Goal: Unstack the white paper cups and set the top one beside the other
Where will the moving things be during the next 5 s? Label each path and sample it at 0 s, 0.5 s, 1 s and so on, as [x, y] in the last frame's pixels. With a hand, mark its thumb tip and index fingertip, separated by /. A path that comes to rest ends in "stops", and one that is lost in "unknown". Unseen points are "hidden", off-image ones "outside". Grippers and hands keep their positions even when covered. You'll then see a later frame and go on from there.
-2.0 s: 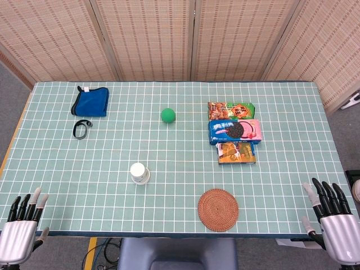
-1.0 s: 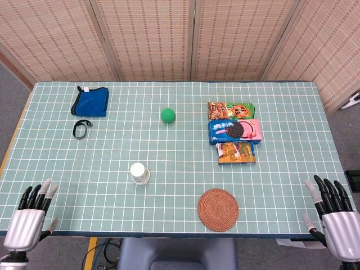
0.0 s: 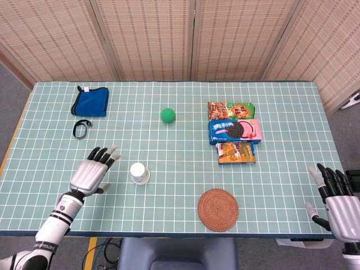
left robot hand: [109, 184]/[119, 156] [129, 179]/[141, 154] [133, 179]/[143, 156] [132, 179]/[141, 156] [131, 179]/[139, 157] [131, 179]/[139, 158] [132, 179]/[139, 159] [133, 179]/[140, 159] stops
right robot hand: [307, 203]/[310, 168] [313, 201]/[317, 165] [315, 201]/[321, 164] [316, 201]/[322, 165] [317, 201]/[323, 165] stops

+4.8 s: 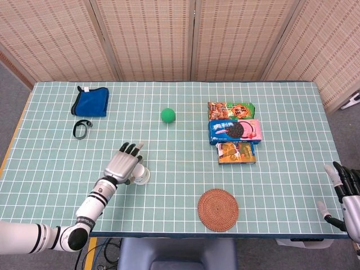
white paper cup: [139, 173] [140, 173] [142, 172] [142, 170] [133, 166] [118, 166] [110, 168] [108, 171] [110, 173] stops
left robot hand: [134, 178]/[142, 159] [134, 178]/[142, 159] [136, 178]/[145, 158] [136, 177]/[146, 156] [128, 174]/[138, 152] [112, 174]/[119, 152] [103, 175]/[109, 154] [102, 178]/[107, 157] [104, 179]/[108, 159] stops
right robot hand: [319, 202]/[326, 166] [319, 202]/[325, 166] [319, 202]/[326, 166] [320, 202]/[327, 166] [319, 202]/[326, 166] [317, 202]/[323, 167] [316, 203]/[322, 167] stops

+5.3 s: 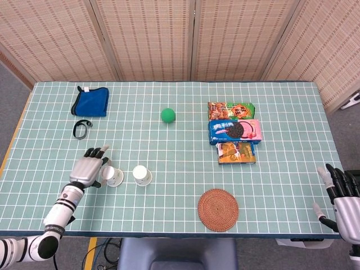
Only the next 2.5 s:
left robot hand: [105, 181]/[109, 161] [107, 182]/[111, 160] [102, 183]/[107, 157] [55, 202]/[50, 168] [30, 221]/[22, 187] [32, 219]/[25, 186]
right robot hand: [314, 204]/[319, 168] [315, 204]/[319, 167] [314, 204]/[319, 169] [306, 211]/[306, 175] [295, 210]/[292, 177] [295, 208]/[295, 174]

